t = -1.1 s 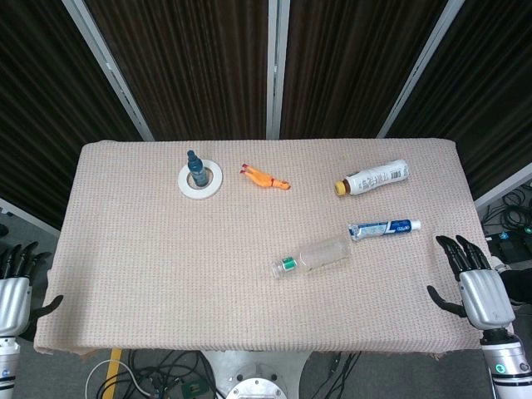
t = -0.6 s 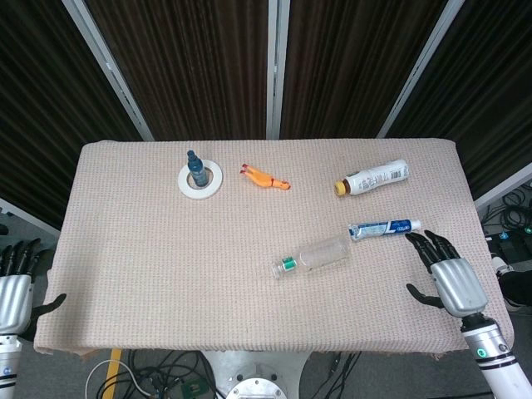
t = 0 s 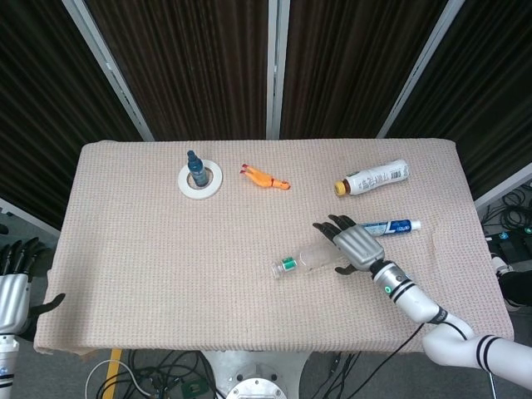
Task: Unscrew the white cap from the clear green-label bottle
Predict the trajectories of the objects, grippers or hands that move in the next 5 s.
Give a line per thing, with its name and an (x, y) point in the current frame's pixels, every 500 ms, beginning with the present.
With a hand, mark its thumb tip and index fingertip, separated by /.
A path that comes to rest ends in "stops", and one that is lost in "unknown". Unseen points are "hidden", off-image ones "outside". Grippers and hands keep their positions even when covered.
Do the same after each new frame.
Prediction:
clear green-label bottle: (313, 256) (308, 255) (293, 253) (267, 256) (255, 261) (252, 261) stops
white bottle cap: (275, 270) (269, 265) (252, 253) (235, 246) (222, 253) (219, 253) (219, 252) (217, 253) stops
left robot hand: (64, 294)/(49, 250) (77, 289)/(63, 243) (132, 273)/(130, 225) (190, 269)/(197, 221) (211, 265)/(220, 218) (215, 263)/(223, 216) (212, 265)/(220, 218) (210, 265)/(218, 217) (212, 265)/(220, 217) (211, 264)/(220, 228) (209, 264)/(219, 238)
right robot hand: (335, 268)/(313, 224) (319, 265)/(308, 241) (303, 266)/(298, 239) (277, 270)/(274, 241) (266, 275)/(262, 246) (264, 276)/(260, 246) stops

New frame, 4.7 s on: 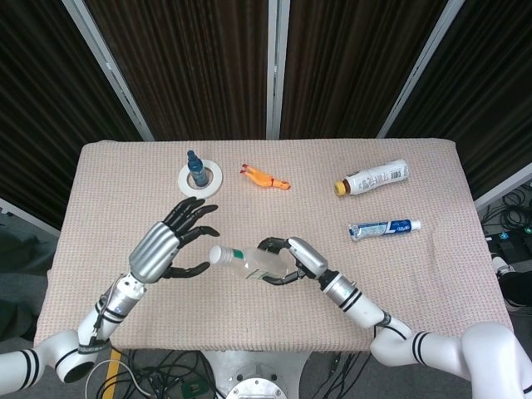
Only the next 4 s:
clear green-label bottle: (249, 263) (248, 264) (247, 264) (249, 265) (249, 265) (255, 264) (278, 258) (301, 255) (309, 252)
white bottle cap: (217, 255) (215, 256) (212, 259) (214, 260) (214, 260) (208, 257) (189, 250) (184, 254) (188, 258)
left robot hand: (209, 263)/(219, 235) (209, 265)/(220, 241) (209, 269)/(220, 245) (209, 272)/(220, 251) (209, 270)/(220, 251) (204, 266)/(213, 247) (185, 260)/(193, 242) (178, 266)/(191, 237) (146, 262)/(153, 221)
right robot hand: (263, 278)/(258, 248) (261, 278)/(256, 248) (260, 278)/(254, 249) (263, 279)/(256, 249) (262, 279)/(256, 249) (267, 277)/(261, 248) (289, 271)/(282, 244) (313, 266)/(305, 241) (330, 258)/(318, 225)

